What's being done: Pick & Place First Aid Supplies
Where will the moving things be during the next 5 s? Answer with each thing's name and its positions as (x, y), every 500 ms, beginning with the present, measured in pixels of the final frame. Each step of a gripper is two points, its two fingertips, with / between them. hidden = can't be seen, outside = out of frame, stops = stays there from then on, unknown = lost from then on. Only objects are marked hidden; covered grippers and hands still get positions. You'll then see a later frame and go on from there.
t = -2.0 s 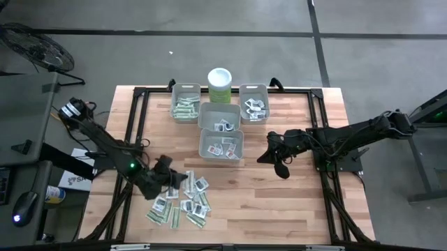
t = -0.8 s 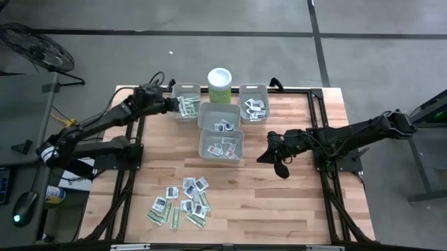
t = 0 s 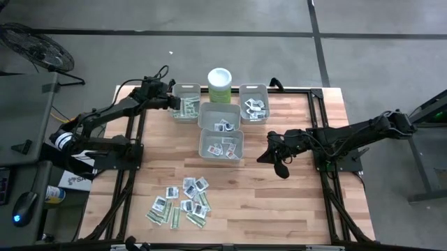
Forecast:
green and white wrapped bandage: (205, 202) (205, 202) (205, 202) (205, 202) (205, 202) (205, 202) (205, 202) (205, 203) (207, 205) (209, 205) (205, 189)
robot's left gripper: (179, 100)/(180, 101) (180, 99)/(182, 99) (181, 134)/(182, 135) (182, 159)/(184, 161) (185, 179)/(187, 181) (194, 191)/(199, 195) (197, 193)/(202, 197) (200, 196)/(205, 200) (202, 199)/(204, 201) (207, 202)/(207, 202) (200, 188)/(200, 188)

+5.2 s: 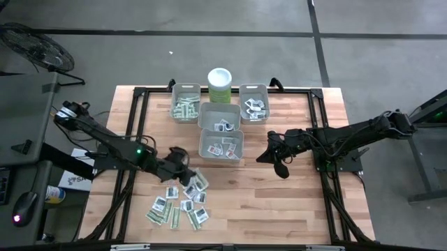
green and white wrapped bandage: (201, 178) (189, 145) (190, 125) (190, 108) (189, 105) (189, 106) (188, 104) stops
robot's left gripper: (196, 174)/(196, 174) (182, 143)/(182, 143) (173, 120)/(173, 120) (174, 102)/(174, 102) (179, 101)/(179, 101) (180, 100)/(183, 100) (176, 101)/(182, 102) (174, 119)/(179, 122) (169, 147)/(173, 151) (167, 167)/(171, 172) (166, 181)/(169, 188)

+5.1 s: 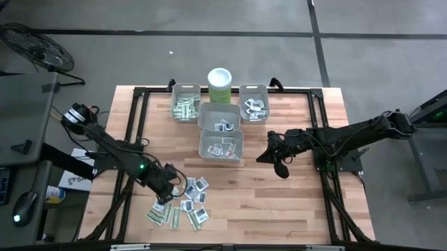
square white wipe packet: (172, 192) hidden hidden hidden (188, 183) (205, 162) (218, 143) (225, 131) (225, 124) stops
robot's left gripper: (166, 183)/(169, 190) (166, 185)/(169, 192) (167, 187)/(169, 192) (169, 190)/(169, 190) (183, 184)/(183, 184) (205, 162)/(205, 162) (214, 142)/(214, 142) (224, 128)/(224, 128) (221, 116)/(221, 116) stops
robot's right gripper: (256, 161)/(256, 161) (256, 161)/(256, 161) (256, 161)/(256, 161) (256, 161)/(256, 161) (255, 153)/(255, 153) (255, 149)/(255, 149) (254, 147)/(254, 147) (250, 136)/(251, 134) (241, 127)/(244, 120) (222, 122)/(227, 116) (223, 118)/(226, 116)

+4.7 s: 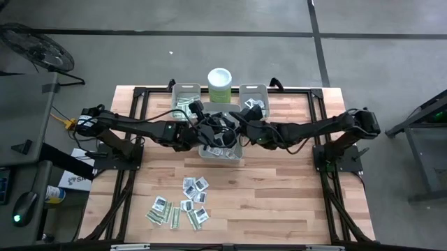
square white wipe packet: (225, 123) (225, 123) (230, 121) (247, 109) (255, 108) stops
robot's left gripper: (219, 113)/(219, 113) (221, 117)/(221, 117) (214, 109)/(217, 116) (203, 101)/(206, 108) (208, 122)/(210, 128) (206, 117)/(210, 122) (197, 138)/(201, 141) (188, 153)/(192, 156) (180, 171)/(184, 175) (183, 175)/(186, 180) (181, 175)/(185, 179)
robot's right gripper: (223, 118)/(229, 113) (223, 118)/(223, 118) (232, 117)/(232, 117) (253, 111)/(253, 111) (259, 104)/(259, 104) (259, 103)/(259, 103) (258, 103)/(258, 102) (258, 101)/(261, 99) (265, 100)/(268, 98) (257, 126)/(258, 122) (250, 142)/(251, 141)

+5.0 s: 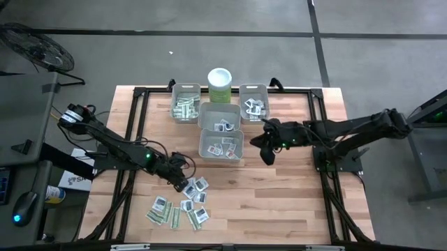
square white wipe packet: (189, 183) (189, 183) (192, 183) (191, 182) (191, 180) (195, 172) (199, 161) (204, 151) stops
robot's left gripper: (181, 175)/(185, 179) (181, 175)/(185, 180) (182, 177)/(185, 181) (183, 177)/(183, 177) (184, 177)/(184, 177) (198, 167)/(198, 167) (200, 152)/(200, 152) (200, 147)/(200, 147) stops
robot's right gripper: (250, 142)/(251, 141) (250, 148)/(251, 147) (250, 147)/(251, 146) (251, 147)/(251, 146) (250, 144)/(250, 144) (239, 150)/(239, 149) (232, 152)/(231, 148) (217, 149)/(217, 139) (210, 154)/(208, 144) (212, 151)/(210, 143) (212, 153)/(210, 148)

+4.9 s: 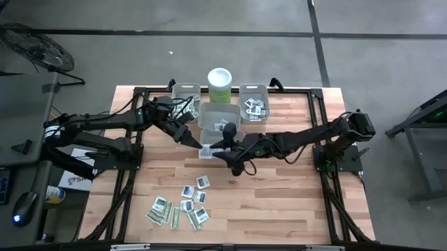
square white wipe packet: (205, 151) (205, 151) (205, 150) (208, 141) (221, 130) (242, 116) (252, 110) (255, 109) (258, 108) stops
robot's left gripper: (201, 148)/(201, 148) (202, 147)/(202, 147) (204, 143)/(204, 144) (202, 134)/(200, 139) (186, 123)/(185, 128) (184, 124)/(183, 128) (184, 123)/(184, 127) (182, 126)/(183, 130) (186, 138)/(187, 142) (189, 159)/(193, 161) (191, 170)/(196, 171)
robot's right gripper: (212, 154)/(210, 147) (211, 150)/(211, 150) (211, 151)/(211, 150) (212, 143)/(212, 143) (222, 137)/(222, 137) (251, 115)/(251, 115) (260, 104)/(260, 104) (261, 103)/(262, 102) (260, 99)/(264, 96) (270, 106)/(275, 103) (270, 115)/(275, 111)

